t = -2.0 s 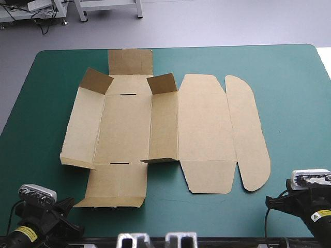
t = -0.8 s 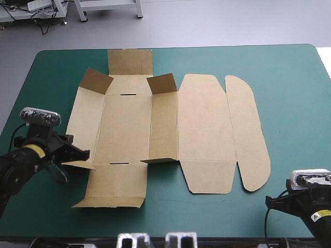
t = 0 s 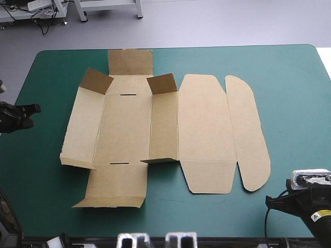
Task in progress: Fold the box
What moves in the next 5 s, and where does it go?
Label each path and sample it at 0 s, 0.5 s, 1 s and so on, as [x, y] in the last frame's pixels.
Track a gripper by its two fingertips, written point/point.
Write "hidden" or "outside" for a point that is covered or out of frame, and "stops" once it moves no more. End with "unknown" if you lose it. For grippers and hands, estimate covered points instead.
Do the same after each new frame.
brown cardboard box: [163, 130] [163, 130] [163, 130] [165, 130] [162, 123] [164, 131] [170, 151] [191, 165] [192, 167] [188, 167] [185, 167]
left gripper: [29, 122]/[25, 122] [69, 126]/[47, 133] [85, 138]/[68, 146] [89, 141]/[82, 145] [86, 126]/[84, 130] [105, 107]/[103, 110] [138, 91]/[137, 94] [177, 91]/[177, 94] [174, 98]/[174, 101] [170, 107]/[171, 111] [170, 107]/[171, 111]
right gripper: [294, 195]/[298, 194] [294, 195]/[298, 194] [294, 195]/[298, 194] [294, 195]/[298, 194] [294, 195]/[298, 194] [293, 197]/[297, 196] [291, 199]/[295, 198] [297, 197]/[301, 196] [304, 173]/[307, 171] [288, 109]/[289, 106] [275, 111]/[276, 108]

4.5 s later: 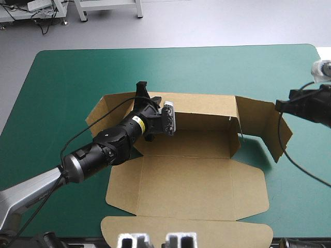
brown cardboard box: [188, 167] [185, 167] [182, 166] [179, 166] [179, 166] [178, 166] [178, 166] [178, 166] [179, 166] stops
right gripper: [289, 109]/[290, 105] [276, 111]/[277, 108] [263, 113]/[264, 110] [251, 123]/[251, 120] [244, 140]/[245, 136] [241, 140]/[242, 136] [239, 144]/[238, 140] [237, 148]/[236, 143] [233, 141]/[232, 136] [228, 134]/[228, 128] [224, 128]/[224, 123]

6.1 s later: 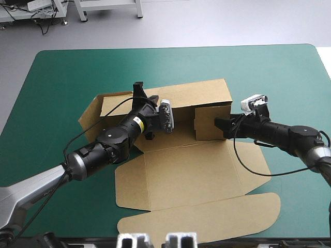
brown cardboard box: [181, 161] [181, 161] [181, 161] [181, 161] [181, 161] [182, 161] [182, 160] [182, 160] [186, 161] [195, 164] [193, 164]
left gripper: [168, 105]/[168, 109] [168, 105]/[168, 109] [168, 105]/[168, 109] [168, 105]/[168, 109] [168, 105]/[168, 109] [168, 106]/[169, 109] [170, 103]/[172, 110] [177, 94]/[183, 111] [161, 84]/[172, 102] [94, 75]/[110, 73] [38, 85]/[43, 86]
right gripper: [215, 125]/[215, 119] [214, 124]/[215, 118] [214, 123]/[215, 118] [218, 121]/[222, 117] [221, 118]/[229, 115] [222, 116]/[228, 115] [223, 115]/[227, 114] [223, 115]/[227, 114] [227, 115]/[231, 114] [238, 115]/[242, 114] [241, 116]/[245, 114]

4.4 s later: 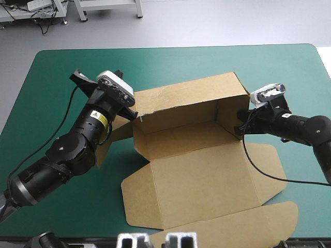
brown cardboard box: [195, 163] [192, 165] [199, 154] [196, 151] [195, 150] [195, 150] [195, 149] [187, 145] [180, 138] [173, 131] [175, 125]
left gripper: [102, 74]/[120, 71] [37, 83]/[43, 83] [54, 104]/[58, 105] [56, 107]/[59, 108] [58, 113]/[60, 115] [60, 121]/[60, 123] [62, 128]/[61, 131] [63, 115]/[62, 119] [59, 94]/[59, 98] [61, 91]/[62, 96] [80, 87]/[81, 91]
right gripper: [237, 114]/[242, 113] [242, 118]/[246, 117] [231, 96]/[235, 95] [226, 93]/[233, 94] [224, 94]/[231, 95] [223, 97]/[228, 98] [222, 100]/[226, 100] [220, 93]/[224, 93] [226, 79]/[230, 78] [234, 69]/[238, 68] [235, 67]/[240, 66]

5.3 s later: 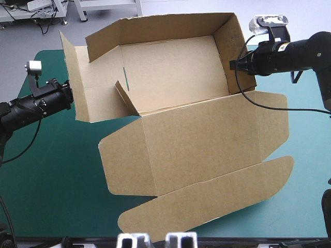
brown cardboard box: [176, 122] [175, 122] [173, 121] [179, 122] [191, 126] [188, 128] [198, 125] [207, 123] [205, 124] [190, 127] [189, 126]
left gripper: [93, 84]/[94, 88] [96, 82]/[97, 87] [99, 81]/[100, 85] [99, 81]/[100, 85] [99, 80]/[101, 85] [100, 77]/[102, 82] [87, 78]/[89, 83] [75, 79]/[76, 83] [69, 83]/[70, 88] [81, 87]/[82, 91] [93, 82]/[94, 86]
right gripper: [236, 66]/[240, 65] [229, 67]/[233, 66] [222, 68]/[226, 67] [224, 69]/[228, 68] [227, 71]/[231, 70] [226, 72]/[230, 71] [245, 75]/[249, 74] [263, 78]/[268, 77] [268, 80]/[273, 78] [251, 76]/[256, 75] [240, 72]/[244, 71]

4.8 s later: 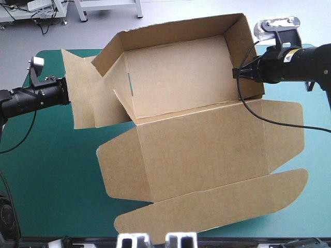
brown cardboard box: [189, 126] [191, 127] [193, 127] [197, 127] [195, 126] [186, 125] [176, 132] [172, 137] [165, 155] [159, 166] [159, 164]
left gripper: [92, 83]/[93, 87] [95, 80]/[96, 84] [105, 80]/[106, 85] [121, 82]/[121, 87] [129, 84]/[130, 91] [127, 84]/[127, 90] [119, 87]/[119, 93] [110, 94]/[110, 100] [113, 107]/[109, 111] [118, 113]/[113, 116] [121, 112]/[116, 114]
right gripper: [243, 72]/[247, 71] [236, 72]/[240, 71] [233, 71]/[237, 70] [231, 70]/[235, 69] [227, 71]/[231, 70] [216, 73]/[220, 72] [203, 81]/[207, 80] [200, 86]/[204, 85] [198, 102]/[202, 101] [194, 112]/[198, 111] [195, 113]/[199, 112]

